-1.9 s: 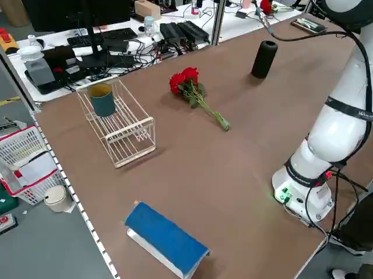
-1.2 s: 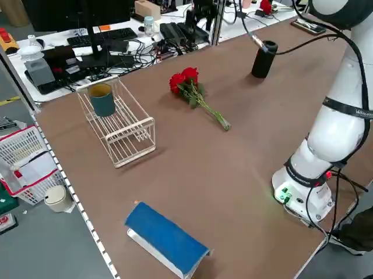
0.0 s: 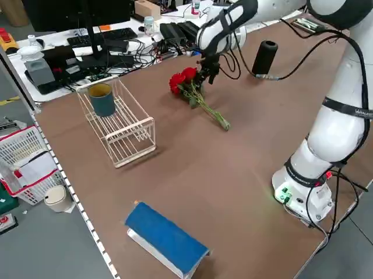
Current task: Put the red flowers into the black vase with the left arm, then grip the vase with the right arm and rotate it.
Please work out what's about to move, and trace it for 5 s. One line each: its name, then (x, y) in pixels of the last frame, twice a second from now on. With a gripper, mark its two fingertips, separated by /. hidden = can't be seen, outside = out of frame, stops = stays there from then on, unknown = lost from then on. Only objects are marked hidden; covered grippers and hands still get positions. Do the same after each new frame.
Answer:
red rose bouquet: (194, 92) (194, 92) (194, 93) (193, 94) (192, 93) (190, 85) (193, 68) (203, 37) (214, 6) (234, 3) (255, 1)
robot gripper: (196, 85)/(211, 83) (195, 96)/(207, 92) (193, 108)/(204, 102) (196, 109)/(203, 104) (197, 108)/(201, 104) (197, 99)/(200, 96) (201, 81)/(204, 78) (211, 49)/(215, 46) (221, 17)/(226, 14) outside outside

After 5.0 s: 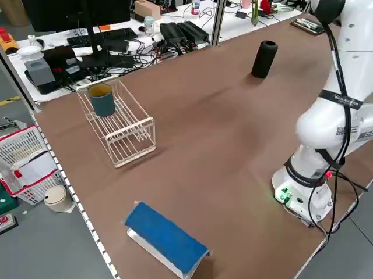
red rose bouquet: (255, 1) (260, 1) (269, 1) (273, 1) (276, 2) (278, 4) (280, 5) (279, 6) stops

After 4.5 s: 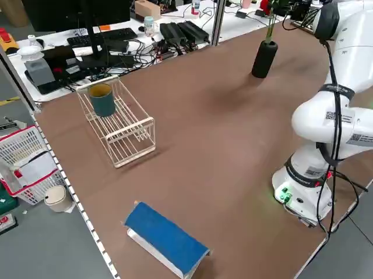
red rose bouquet: (275, 5) (277, 5) (278, 5) (279, 5) (281, 4) (282, 3) (282, 3) (279, 5) (278, 7) (277, 11) (276, 16)
robot gripper: (273, 12)/(275, 8) (275, 12)/(276, 8) (276, 12)/(278, 9) (277, 12)/(279, 9) (279, 11)/(280, 8) (280, 10)/(281, 7) (280, 11)/(281, 7) (277, 12)/(279, 9) (275, 16)/(276, 12) (273, 22)/(274, 19) (271, 29)/(273, 25)

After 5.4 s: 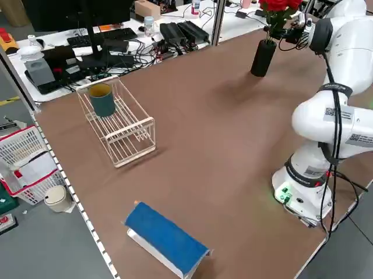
red rose bouquet: (276, 20) (275, 22) (273, 25) (272, 25) stops
robot gripper: (270, 34)/(272, 30) (269, 37)/(271, 33) (268, 41)/(270, 37) (269, 42)/(270, 35) (271, 42)/(269, 33) (279, 38)/(275, 27) (298, 24)/(294, 14) (310, 16)/(306, 6) (312, 14)/(308, 5) (312, 14)/(307, 6) (306, 19)/(296, 13)

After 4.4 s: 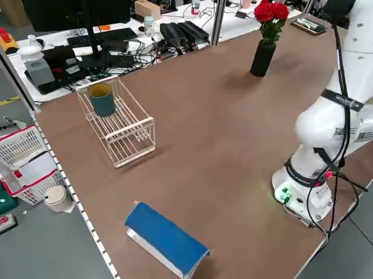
red rose bouquet: (270, 26) (270, 26) (270, 26) (270, 26) (270, 26) (270, 26) (269, 26) (270, 26) (272, 26) (278, 24) (284, 23)
black vase: (263, 58) (263, 58) (263, 58) (263, 58) (263, 58) (263, 58) (263, 58) (263, 58) (263, 58) (268, 55) (274, 51)
robot gripper: (314, 13)/(309, 4) (307, 18)/(298, 11) (300, 25)/(289, 18) (293, 32)/(281, 25) (286, 40)/(274, 31) (281, 44)/(270, 35) (278, 47)/(267, 38) (275, 48)/(265, 40) (273, 47)/(266, 41) (278, 43)/(271, 37) (283, 39)/(276, 34)

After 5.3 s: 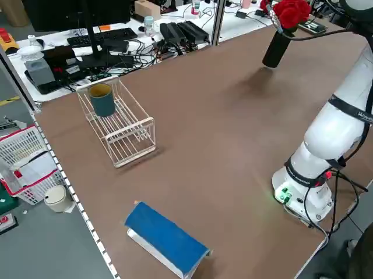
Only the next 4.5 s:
red rose bouquet: (287, 22) (291, 23) (290, 29) (289, 30) (288, 31) (287, 30) (285, 29) (285, 28) (284, 26) (283, 25)
robot gripper: (286, 37)/(279, 32) (286, 37)/(279, 32) (284, 42)/(277, 36) (284, 43)/(275, 36) (283, 43)/(273, 35) (284, 41)/(272, 33) (285, 39)/(270, 31) (286, 37)/(270, 29) (286, 35)/(271, 27) (287, 34)/(271, 26)

